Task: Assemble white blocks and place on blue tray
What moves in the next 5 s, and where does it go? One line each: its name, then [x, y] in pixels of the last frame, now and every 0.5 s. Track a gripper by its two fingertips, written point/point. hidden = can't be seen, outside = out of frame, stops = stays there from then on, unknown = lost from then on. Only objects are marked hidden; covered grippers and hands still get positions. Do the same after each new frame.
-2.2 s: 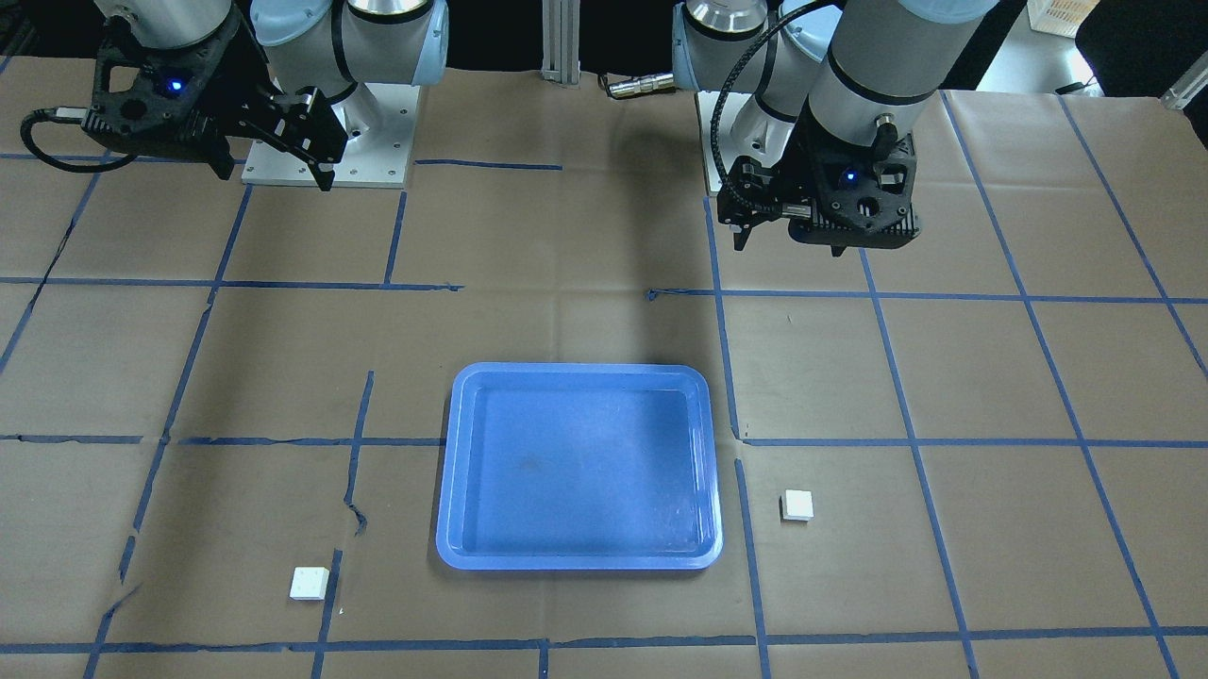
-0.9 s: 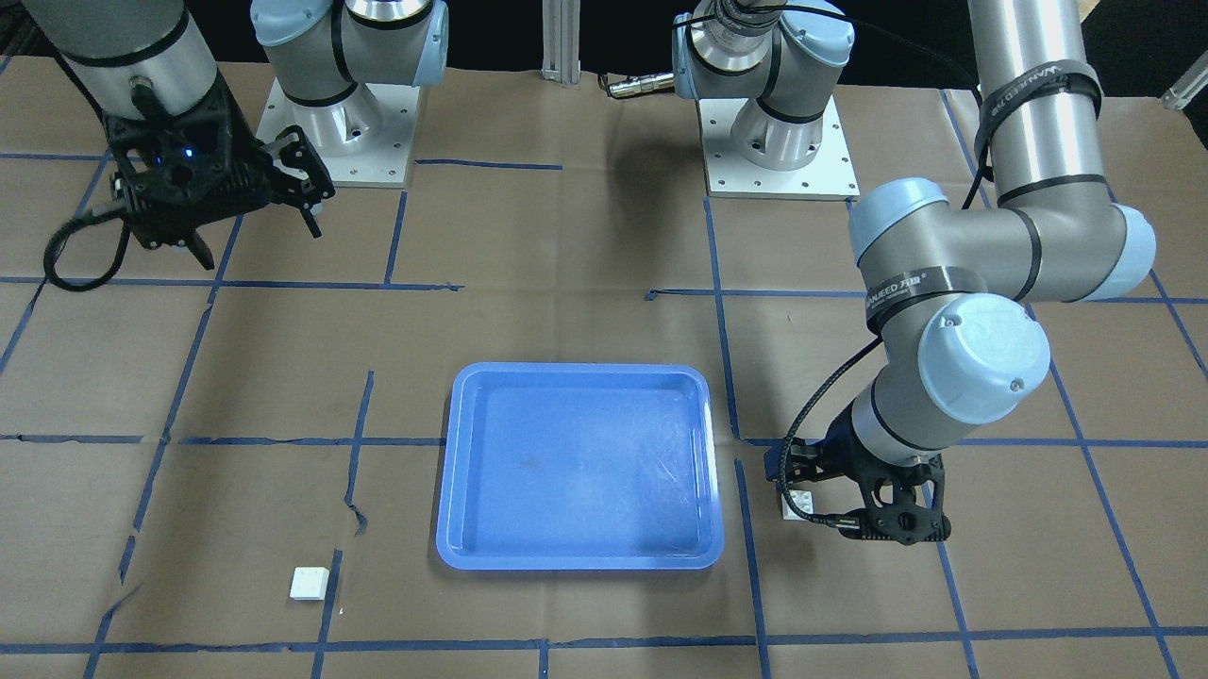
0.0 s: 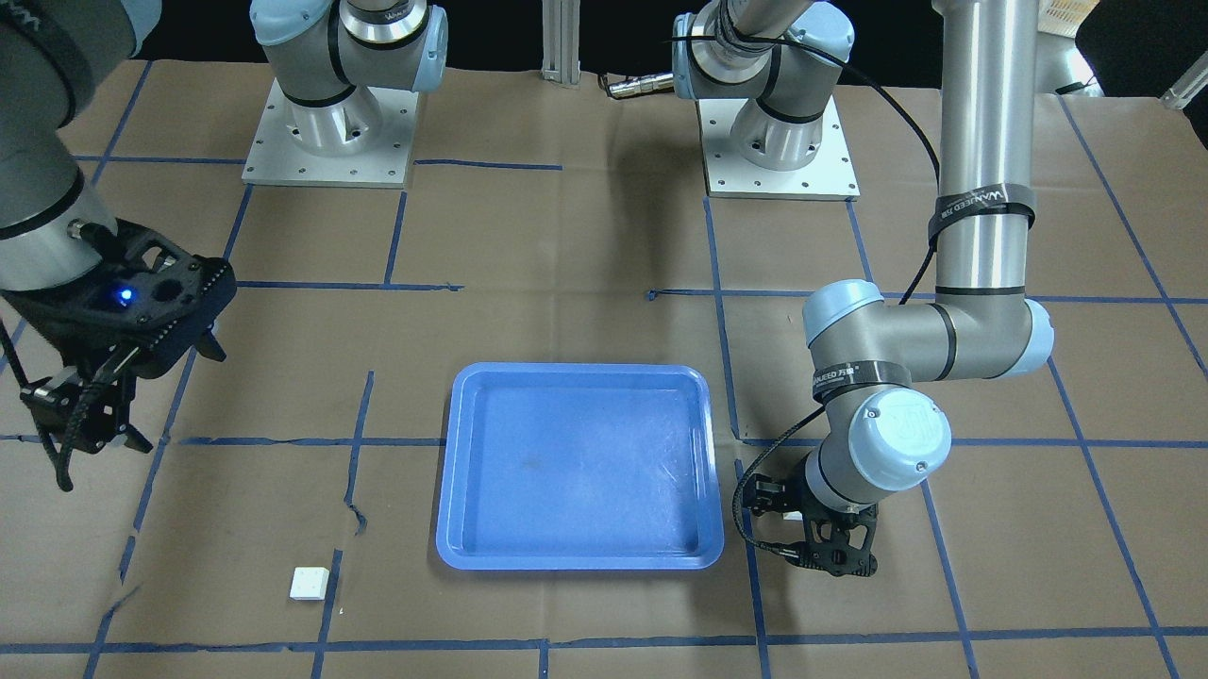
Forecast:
white block: [797, 505] hidden hidden hidden [597, 439] [594, 442] [588, 446] stops
white block: [308, 583] [308, 583] [308, 583] [308, 583] [308, 583] [307, 582] [305, 581] [303, 579] [342, 556] [396, 526] [450, 495]
robot's left gripper: [817, 516]/[756, 508] [809, 516]/[780, 512] [803, 507]/[775, 502] [666, 469]/[643, 453] [610, 453]/[602, 429] [580, 452]/[578, 427] [575, 464]/[573, 440] [577, 478]/[575, 421] [618, 424]/[610, 362] [685, 336]/[666, 270] [735, 288]/[700, 222]
robot's right gripper: [217, 364]/[149, 447] [218, 455]/[180, 551] [247, 499]/[227, 591] [281, 523]/[269, 606] [309, 520]/[301, 599] [315, 530]/[306, 608] [316, 544]/[310, 603] [313, 562]/[310, 592] [298, 548]/[293, 580] [353, 494]/[347, 525] [455, 480]/[449, 509]

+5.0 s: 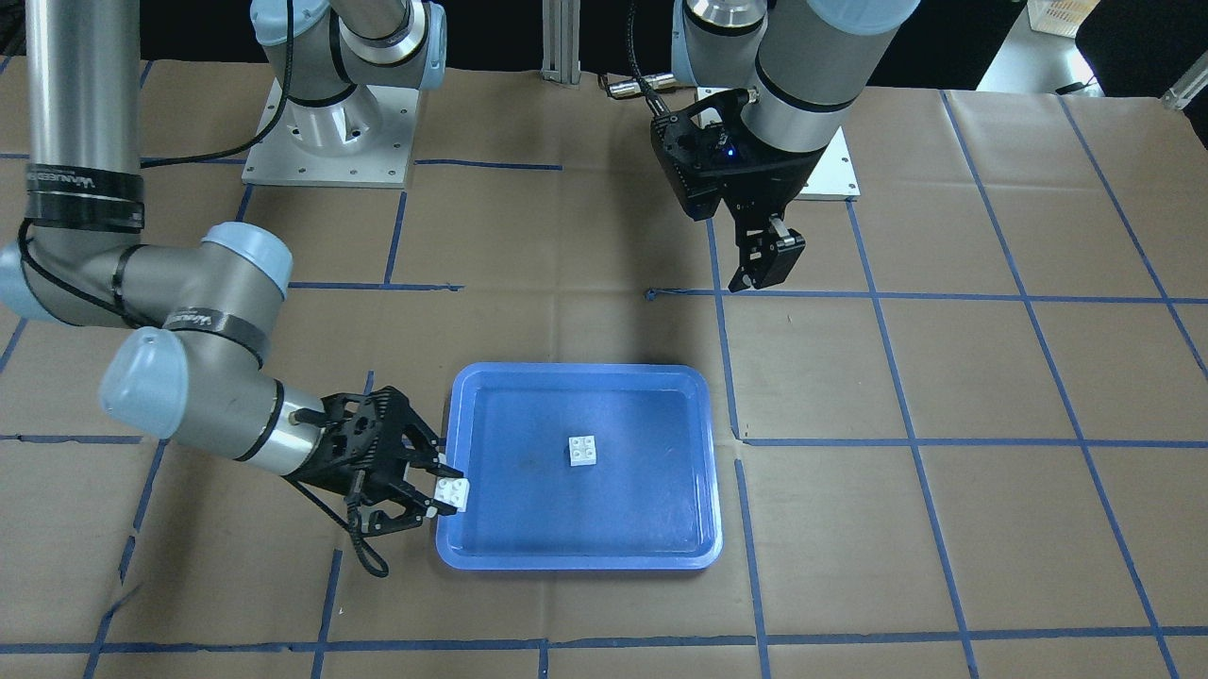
white block: [451, 494] [498, 476] [546, 458] [555, 452] stops
robot's left gripper: [736, 286]/[700, 221] [775, 247]/[702, 196] [810, 221]/[718, 194] [834, 214]/[740, 196] [863, 213]/[766, 198] stops
robot's right gripper: [458, 479]/[452, 509] [529, 464]/[525, 490] [552, 447]/[550, 471] [562, 441]/[560, 465] [566, 438]/[564, 462] [566, 438]/[564, 462] [565, 438]/[564, 462] [566, 435]/[564, 464] [567, 430]/[563, 468] [563, 419]/[553, 477] [537, 428]/[509, 489]

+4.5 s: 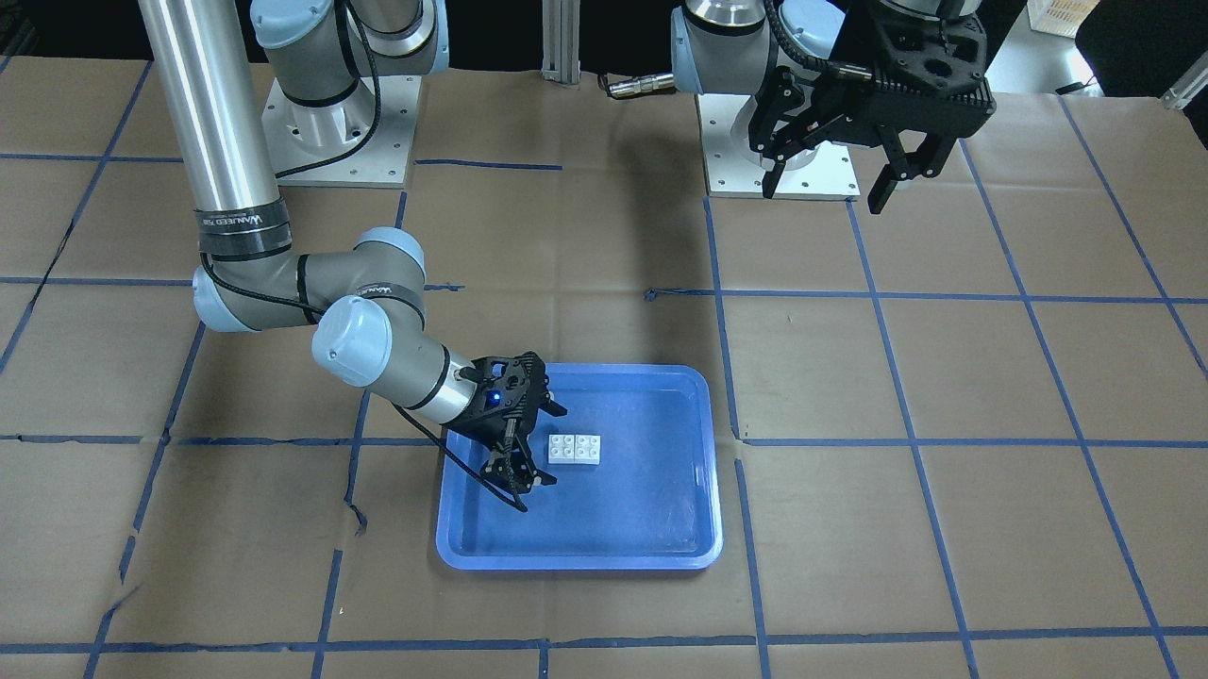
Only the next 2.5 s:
robot's right gripper: [563, 419]/[553, 477] [537, 428]/[510, 489] [483, 416]/[430, 466] [414, 373]/[340, 404] [345, 282]/[253, 294] [327, 232]/[230, 236]

